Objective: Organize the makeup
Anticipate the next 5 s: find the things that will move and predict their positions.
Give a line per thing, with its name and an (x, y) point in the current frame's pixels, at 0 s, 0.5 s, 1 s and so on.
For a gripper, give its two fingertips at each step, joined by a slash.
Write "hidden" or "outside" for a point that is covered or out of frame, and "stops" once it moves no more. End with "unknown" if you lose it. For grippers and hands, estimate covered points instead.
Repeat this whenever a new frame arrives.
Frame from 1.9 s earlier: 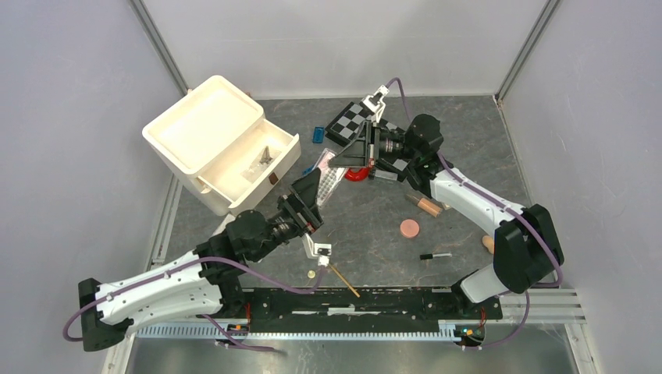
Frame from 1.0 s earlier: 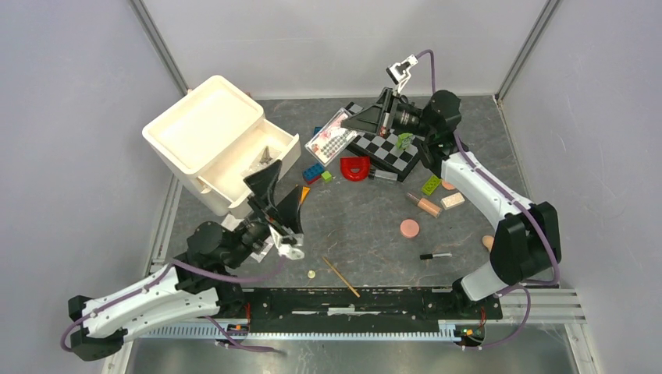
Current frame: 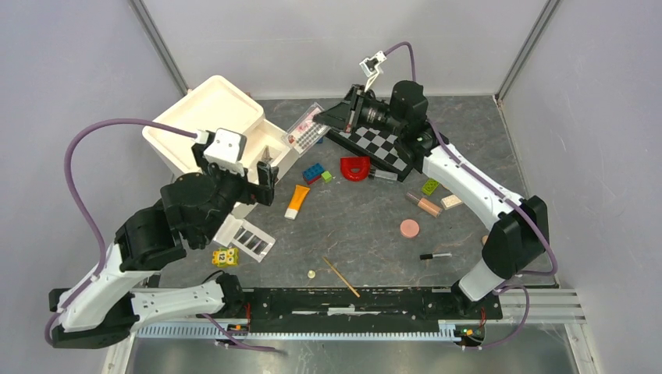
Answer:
pink false-eyelash pack: (307, 128) (306, 123) (276, 127) (254, 157) (249, 170) (249, 176) stops
robot's left gripper: (238, 155)/(276, 167) (232, 138)/(266, 137) (193, 150)/(229, 147) (192, 155)/(229, 152) (190, 157)/(226, 154) (190, 161)/(227, 157) (193, 171)/(229, 165) (219, 198)/(251, 192) (225, 203)/(256, 192) (226, 207)/(256, 198) (223, 208)/(252, 201)
robot's right gripper: (317, 116)/(317, 116) (315, 113)/(316, 113) (283, 117)/(283, 117) (256, 144)/(257, 144) (246, 163)/(247, 163) (235, 158)/(253, 150) (265, 137)/(289, 125) (344, 145)/(373, 132) (341, 197)/(365, 185) (296, 232)/(313, 225) (277, 234)/(290, 231)

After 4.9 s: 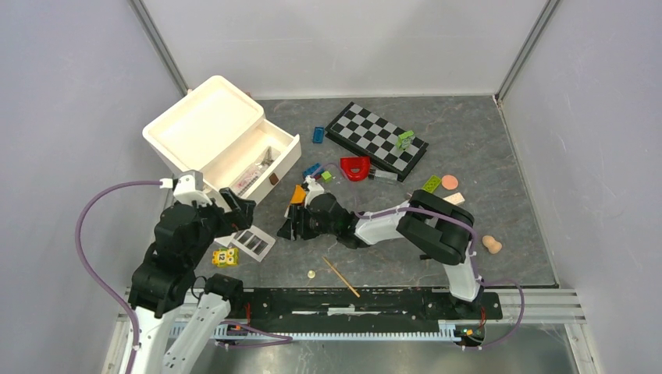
eyeshadow palette: (252, 241) (252, 241) (252, 241) (256, 241) (285, 226) (335, 204) (341, 148) (310, 134) (286, 144) (262, 153) (254, 158)
small clear plastic case: (229, 230) (229, 230) (229, 230) (231, 231) (244, 230) stops
robot's left gripper: (224, 208)/(252, 201) (217, 208)/(246, 201) (217, 208)/(246, 201) (217, 208)/(246, 200) (220, 206)/(249, 198) (214, 204)/(244, 195) (199, 209)/(229, 198) (169, 203)/(200, 190) stops
robot's right gripper: (278, 233)/(292, 230) (270, 237)/(278, 236) (269, 238)/(273, 238) (276, 237)/(276, 237) (306, 229)/(306, 229) (344, 214)/(344, 214) (352, 160)/(352, 160) (315, 145)/(315, 145) (277, 139)/(277, 139) (256, 155)/(256, 155) (247, 157)/(247, 157)

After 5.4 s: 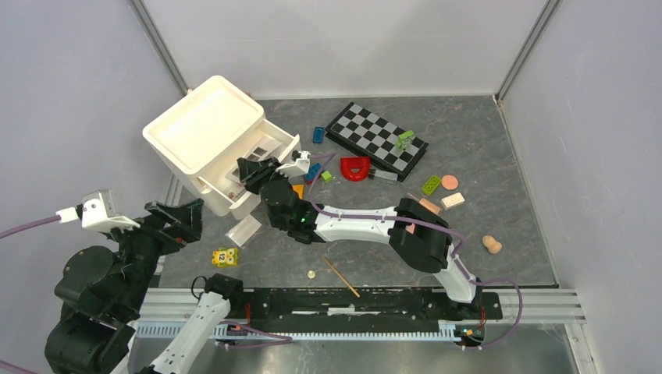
small clear plastic case: (244, 230) (244, 230) (244, 230) (244, 230) (244, 230) (243, 231) (247, 232) (253, 234) (259, 236) stops
robot's left gripper: (167, 209)/(200, 198) (170, 210)/(202, 199) (187, 219)/(219, 208) stops
robot's right gripper: (242, 157)/(246, 159) (252, 158)/(259, 159) (324, 189)/(332, 188) (290, 216)/(292, 216) (244, 214)/(245, 214) (235, 219)/(237, 220) (238, 221)/(240, 222) (284, 223)/(286, 224) (270, 210)/(271, 210) (239, 214)/(239, 214) (235, 221)/(235, 221)

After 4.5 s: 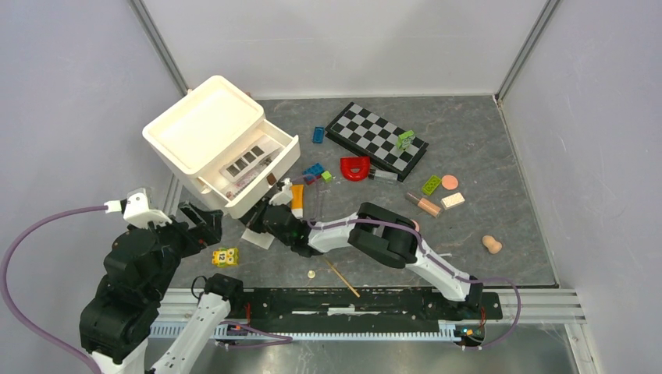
small clear plastic case: (259, 236) (258, 237) (272, 244) (282, 250) (282, 250) (282, 250) (282, 250) (306, 246) (329, 224) stops
robot's left gripper: (188, 221)/(219, 210) (187, 221)/(219, 210) (187, 221)/(219, 210) (188, 222)/(219, 210) (190, 221)/(222, 209) (190, 221)/(222, 209) (190, 221)/(222, 209) (193, 221)/(224, 210) (202, 219)/(232, 209) (245, 216)/(267, 208) (277, 213)/(300, 210)
robot's right gripper: (236, 213)/(236, 213) (236, 222)/(236, 222) (245, 223)/(245, 223) (311, 230)/(311, 230) (279, 218)/(279, 218) (257, 237)/(257, 237) (257, 248)/(257, 248) (293, 249)/(293, 249) (350, 225)/(350, 225) (359, 220)/(367, 217) (363, 219)/(374, 216)

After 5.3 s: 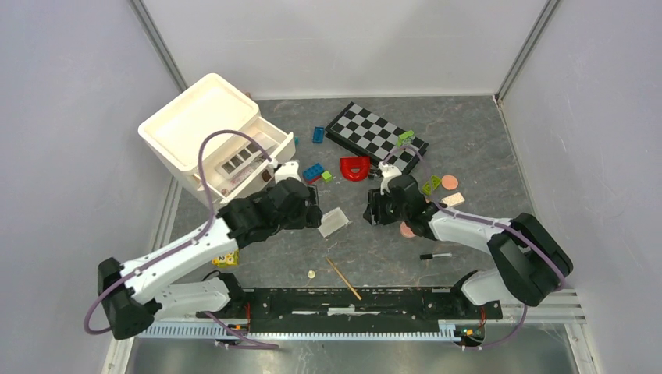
small clear plastic case: (331, 222) (331, 222) (331, 222) (332, 222) (334, 221) (336, 214) (325, 197) (292, 180) (260, 162) (244, 156) (239, 159)
robot's left gripper: (295, 215)/(320, 214) (308, 234)/(328, 233) (315, 232)/(332, 231) (321, 228)/(331, 227) (324, 225)/(334, 224) (322, 226)/(332, 225) (300, 190)/(322, 190) (230, 186)/(253, 184) (216, 189)/(242, 187) stops
robot's right gripper: (364, 215)/(375, 211) (355, 214)/(365, 211) (349, 214)/(358, 211) (347, 214)/(354, 212) (344, 216)/(350, 214) (349, 217)/(349, 217) (347, 182)/(347, 182) (303, 130)/(303, 130) (262, 152)/(262, 152) (250, 156)/(250, 156) (250, 159)/(251, 158)

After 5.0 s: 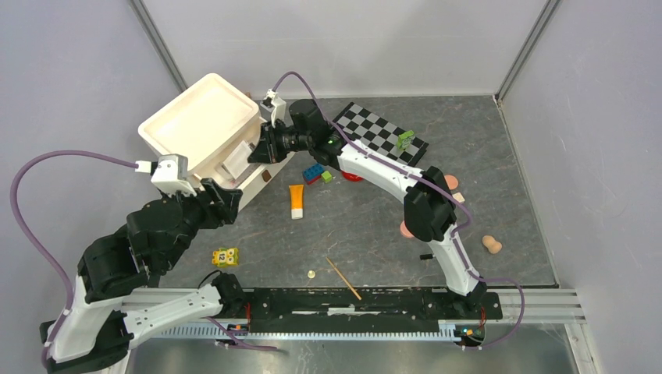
robot's left gripper: (215, 191)/(241, 190) (212, 193)/(238, 191) (225, 195)/(253, 194) (258, 187)/(287, 187) (237, 149)/(266, 143) (205, 134)/(231, 123) (201, 140)/(226, 128) (220, 135)/(242, 126) stops
robot's right gripper: (250, 159)/(251, 158) (252, 156)/(255, 153) (273, 143)/(278, 140) (316, 173)/(322, 168) (337, 185)/(347, 177) (310, 184)/(319, 176) (301, 187)/(309, 180) (299, 186)/(308, 179) (286, 182)/(294, 177) (281, 180)/(287, 178) (281, 188)/(285, 189)

